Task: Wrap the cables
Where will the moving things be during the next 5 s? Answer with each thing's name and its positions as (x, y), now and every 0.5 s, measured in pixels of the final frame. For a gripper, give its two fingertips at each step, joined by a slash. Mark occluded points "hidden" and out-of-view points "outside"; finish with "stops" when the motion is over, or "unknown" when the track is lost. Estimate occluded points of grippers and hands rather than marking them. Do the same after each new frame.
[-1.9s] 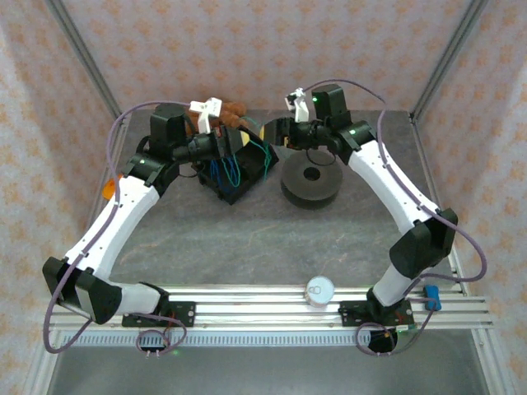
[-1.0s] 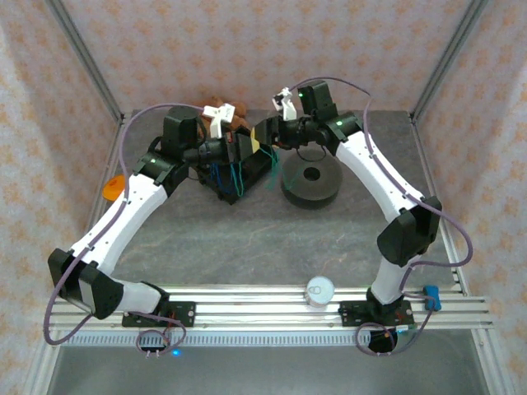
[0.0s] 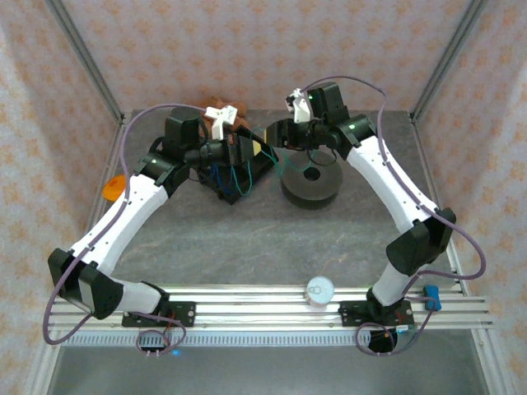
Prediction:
green cable: (264, 169) (268, 171) (255, 164) (243, 160) (257, 177) (260, 181) (250, 177) (251, 181) (256, 184) (261, 187) (280, 187)
dark grey spool: (311, 179) (311, 179) (311, 179) (311, 179) (311, 179) (311, 179) (308, 174) (315, 159) (313, 167) (307, 172) (306, 170)
robot's left gripper: (259, 147)/(259, 147) (256, 144)/(256, 144) (188, 115)/(189, 115) (192, 114)/(193, 113) (216, 122)/(216, 122) (220, 129)/(221, 129) (224, 132)/(224, 132) (224, 135)/(225, 134) (223, 138)/(224, 138) (226, 140)/(227, 140) (240, 144)/(241, 144)
robot's right gripper: (265, 139)/(275, 140) (264, 148)/(265, 148) (279, 159)/(280, 159) (275, 162)/(289, 166) (334, 167)/(351, 178) (331, 172)/(343, 186) (323, 169)/(324, 173) (328, 144)/(329, 144) (304, 157)/(305, 157) (290, 156)/(302, 154) (294, 143)/(312, 143)

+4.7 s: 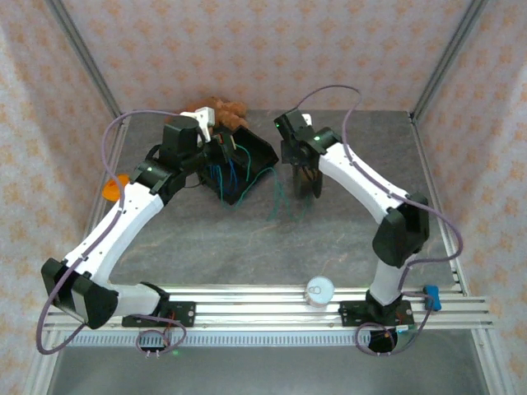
green cable: (265, 188) (290, 187) (311, 184) (318, 179) (324, 178) (329, 178) (333, 177) (331, 178) (330, 179) (327, 183) (328, 188)
robot's left gripper: (231, 142)/(232, 141) (250, 144)/(250, 143) (289, 139)/(289, 139) (284, 132)/(288, 130) (266, 119)/(282, 107) (268, 147)/(288, 140) (299, 137)/(316, 134) (302, 149)/(313, 145) (306, 157)/(317, 154) (316, 152)/(321, 151) (289, 134)/(289, 134)
robot's right gripper: (290, 152)/(305, 151) (288, 150)/(304, 149) (273, 175)/(284, 170) (290, 182)/(290, 182) (302, 191)/(302, 191) (309, 155)/(310, 155) (314, 145)/(314, 145) (308, 151)/(308, 151) (307, 151)/(307, 151) (307, 154)/(307, 154) (309, 169)/(309, 169)

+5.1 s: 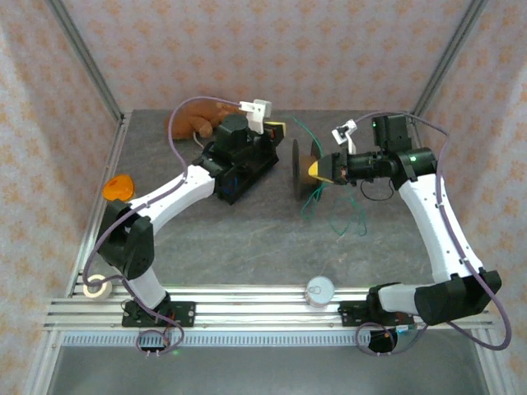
green cable: (332, 190) (326, 177) (325, 167) (338, 165) (341, 163) (345, 159) (347, 154) (341, 155) (330, 159) (322, 161) (329, 151)
dark grey spool: (306, 170) (305, 160) (301, 143) (294, 115) (291, 111) (295, 118) (288, 141) (282, 157) (279, 164) (276, 170) (275, 175)
robot's left gripper: (282, 125)/(282, 125) (257, 115)/(284, 117) (258, 146)/(280, 137) (269, 109)/(295, 100) (270, 126)/(282, 122) (282, 121)/(282, 121) (281, 143)/(282, 143) (264, 168)/(266, 169) (250, 158)/(270, 160) (223, 151)/(256, 151) (252, 151)/(279, 154)
robot's right gripper: (310, 173)/(310, 173) (321, 177)/(321, 177) (321, 168)/(321, 169) (323, 159)/(323, 159) (327, 155)/(328, 155) (330, 160)/(331, 160) (347, 160)/(347, 160) (325, 182)/(326, 182) (323, 182)/(323, 182) (314, 191)/(314, 191) (317, 183)/(318, 183)

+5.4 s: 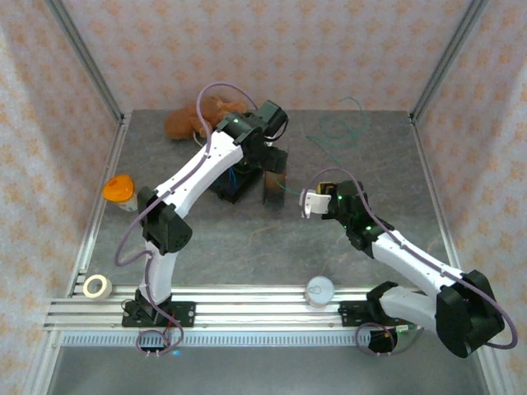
green cable: (326, 146) (321, 149) (318, 147) (315, 145) (314, 147) (314, 148) (311, 151) (300, 162) (288, 174) (274, 193) (263, 202)
dark grey spool: (275, 179) (275, 178) (275, 177) (275, 177) (275, 180) (274, 181) (271, 176) (257, 153) (244, 130) (235, 138) (215, 145)
robot's left gripper: (251, 159)/(276, 166) (253, 158)/(276, 165) (254, 166)/(275, 173) (251, 170)/(270, 176) (251, 170)/(270, 176) (252, 175)/(262, 178) (259, 174)/(259, 174) (245, 149)/(246, 149) (229, 142)/(229, 142) (221, 147)/(222, 146) (199, 160)/(199, 160)
robot's right gripper: (320, 186)/(320, 186) (321, 189)/(321, 189) (320, 183)/(320, 182) (320, 179)/(320, 179) (318, 180)/(318, 179) (318, 179)/(318, 179) (318, 184)/(318, 183) (308, 199)/(308, 199) (289, 203)/(306, 185) (290, 182)/(319, 170) (291, 193)/(308, 185)

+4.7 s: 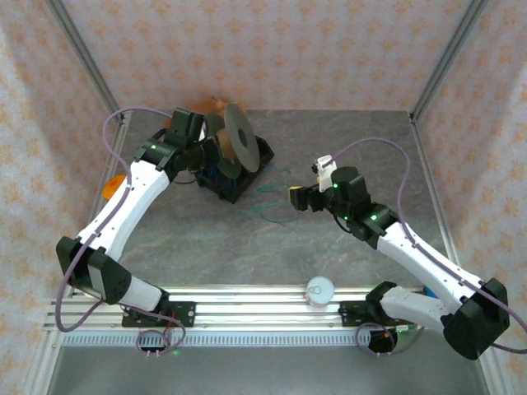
green cable: (268, 201) (259, 202) (255, 202) (279, 195) (319, 167) (297, 171) (273, 194) (270, 201) (271, 203) stops
dark grey spool: (231, 141) (204, 148) (200, 170) (203, 180) (222, 204) (233, 206) (236, 217) (239, 222) (241, 226) (244, 226) (246, 223)
robot's left gripper: (217, 154)/(218, 154) (191, 165)/(191, 165) (186, 184)/(186, 184) (187, 193)/(188, 193) (207, 212)/(208, 212) (206, 210)/(222, 202) (196, 213)/(209, 200) (206, 217)/(218, 201) (221, 217)/(230, 206) (224, 206)/(232, 198) (225, 198)/(233, 192)
robot's right gripper: (294, 189)/(317, 180) (285, 203)/(297, 193) (269, 216)/(275, 204) (277, 205)/(277, 205) (298, 188)/(299, 188) (291, 186)/(291, 186) (276, 226)/(276, 226) (273, 241)/(273, 240) (274, 241)/(274, 241) (271, 234)/(271, 234) (264, 240)/(264, 239)

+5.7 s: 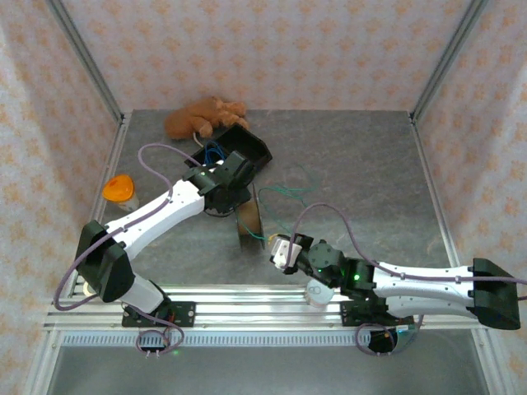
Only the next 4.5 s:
green cable: (278, 204) (280, 204) (283, 203) (277, 210) (260, 205) (239, 187) (249, 187) (256, 189) (259, 191) (269, 177)
dark grey spool: (249, 217) (250, 218) (251, 218) (246, 197) (233, 175) (219, 161) (224, 159) (229, 161) (232, 163) (237, 176)
robot's left gripper: (230, 202)/(242, 195) (233, 205)/(243, 201) (235, 203)/(236, 202) (232, 191)/(233, 191) (208, 151)/(209, 151) (197, 150)/(198, 150) (204, 148)/(205, 148) (212, 152)/(214, 152) (213, 152)/(214, 152) (215, 162)/(216, 162)
robot's right gripper: (271, 238)/(271, 238) (271, 238)/(271, 237) (272, 237)/(272, 237) (266, 252)/(275, 232) (263, 204)/(291, 183) (267, 178)/(284, 175) (272, 172)/(285, 174) (267, 171)/(279, 171) (275, 180)/(275, 180) (317, 162)/(317, 162)

